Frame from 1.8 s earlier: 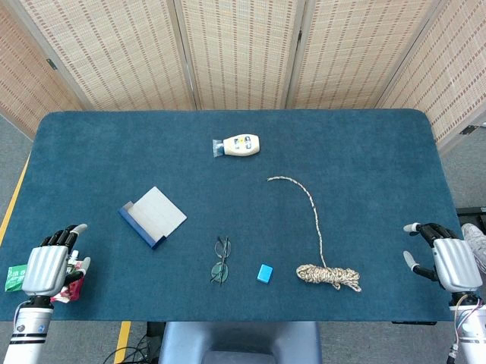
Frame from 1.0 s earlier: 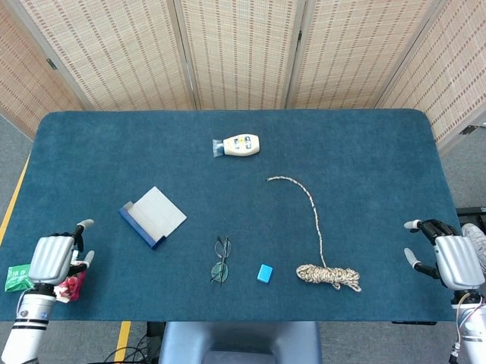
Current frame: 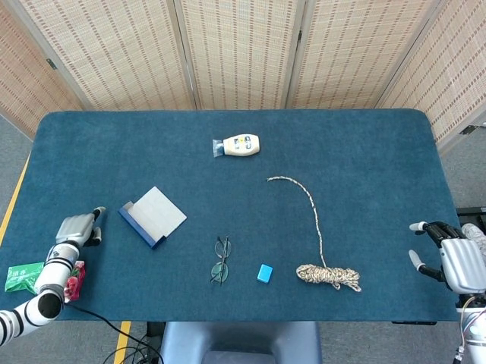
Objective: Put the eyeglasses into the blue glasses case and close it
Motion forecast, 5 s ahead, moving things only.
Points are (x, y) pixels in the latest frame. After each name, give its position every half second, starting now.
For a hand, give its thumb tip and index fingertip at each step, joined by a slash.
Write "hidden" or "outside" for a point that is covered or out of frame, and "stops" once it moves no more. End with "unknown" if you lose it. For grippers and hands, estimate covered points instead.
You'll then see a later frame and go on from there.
blue glasses case: (153, 217) (170, 222) (180, 226) (182, 227) (182, 227) (179, 229) (168, 231) (156, 225) (156, 225) (156, 225) (153, 222)
left robot hand: (98, 230)/(104, 209) (129, 223)/(137, 205) (150, 217)/(160, 200) (163, 234)/(176, 221) (168, 252)/(183, 240) (162, 256)/(173, 245) (141, 250)/(149, 238) (128, 226)/(135, 212) (132, 224)/(140, 206) (125, 237)/(133, 221) (122, 232)/(129, 217)
right robot hand: (411, 252)/(411, 227) (415, 254)/(415, 229) (415, 255)/(415, 231) (414, 255)/(414, 231) (415, 255)/(415, 231) (415, 256)/(416, 231) stops

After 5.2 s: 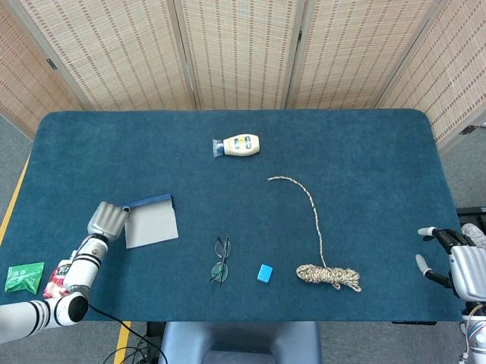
thin-framed eyeglasses: (221, 261) (221, 261) (221, 261) (221, 261) (221, 261) (220, 261) (217, 262) (211, 263) (198, 259) (177, 239) (161, 221)
left robot hand: (121, 225)/(128, 210) (133, 217)/(141, 200) (158, 235)/(174, 213) (194, 266)/(216, 249) (213, 262)/(228, 253) (222, 262)/(232, 255) (219, 263)/(229, 257) (212, 263)/(222, 256) (197, 256)/(207, 245) (175, 234)/(182, 223) (156, 215)/(165, 198)

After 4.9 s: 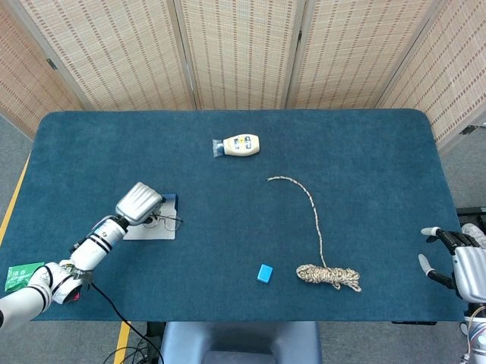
thin-framed eyeglasses: (162, 221) (159, 221) (151, 224) (148, 225) (148, 225) (150, 227) (154, 231) (156, 234) stops
left robot hand: (157, 215)/(164, 201) (154, 219)/(167, 188) (142, 220)/(153, 184) (132, 227)/(142, 186) (125, 238)/(136, 195) (123, 252)/(136, 210) (126, 261)/(139, 219) (130, 259)/(144, 218) (134, 272)/(151, 230) (137, 275)/(154, 232) (139, 274)/(157, 232)

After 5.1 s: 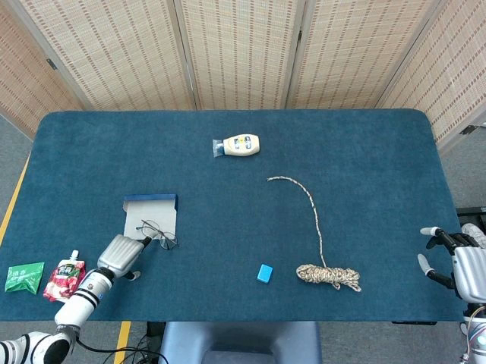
thin-framed eyeglasses: (159, 234) (159, 234) (158, 235) (158, 236) (158, 236) (156, 231) (151, 229) (151, 228) (153, 224) (153, 215) (149, 209)
left robot hand: (140, 274)/(157, 232) (141, 273)/(158, 232) (143, 273)/(161, 232) (144, 270)/(162, 229) (145, 278)/(165, 237) (146, 268)/(165, 226) (134, 261)/(149, 218) (124, 280)/(143, 236) (132, 277)/(152, 234) (137, 258)/(154, 217) (134, 251)/(149, 210)

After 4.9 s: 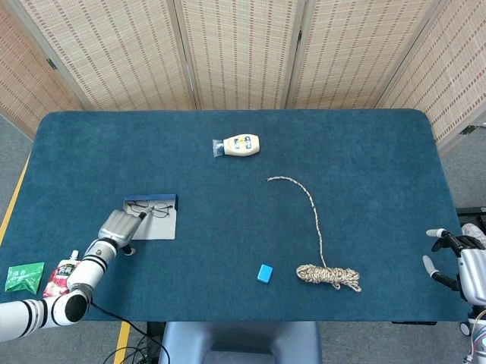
blue glasses case: (150, 217) (150, 217) (150, 217) (150, 217) (150, 217) (150, 217) (150, 217) (150, 217) (150, 217) (150, 215) (151, 207)
thin-framed eyeglasses: (150, 209) (148, 208) (147, 205) (147, 205) (147, 205) (147, 205) (147, 205) (147, 205) (147, 205) (148, 203) (149, 199)
left robot hand: (134, 251)/(150, 209) (135, 253)/(149, 211) (141, 247)/(155, 208) (140, 248)/(154, 208) (147, 245)/(163, 207) (152, 247)/(163, 216) (151, 243)/(160, 215) (148, 242)/(157, 214) (149, 242)/(157, 213) (147, 240)/(153, 210) (147, 227)/(152, 199)

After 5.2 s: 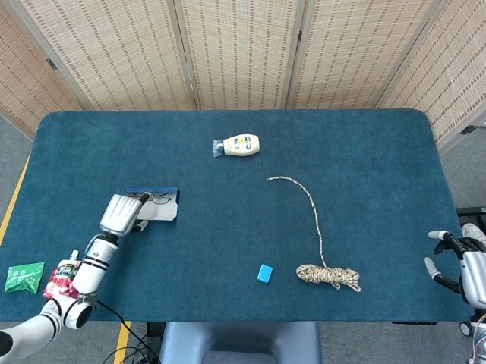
blue glasses case: (152, 204) (152, 202) (152, 202) (150, 212) (145, 228) (147, 224) stops
thin-framed eyeglasses: (150, 198) (150, 198) (150, 198) (147, 206) (143, 224) (145, 224) hidden hidden hidden hidden hidden
left robot hand: (147, 221)/(151, 195) (150, 218)/(153, 194) (152, 217)/(153, 201) (147, 228)/(150, 211) (140, 241)/(144, 225) (144, 227)/(151, 212) (143, 216)/(152, 198) (139, 214)/(150, 184) (143, 233)/(156, 203) (146, 234)/(156, 208) (146, 233)/(153, 206)
right robot hand: (426, 259)/(429, 234) (428, 259)/(431, 235) (427, 259)/(429, 234) (422, 257)/(424, 234) (416, 257)/(418, 232) (418, 258)/(420, 234) (420, 258)/(422, 234) (421, 258)/(424, 234) (423, 258)/(425, 234) stops

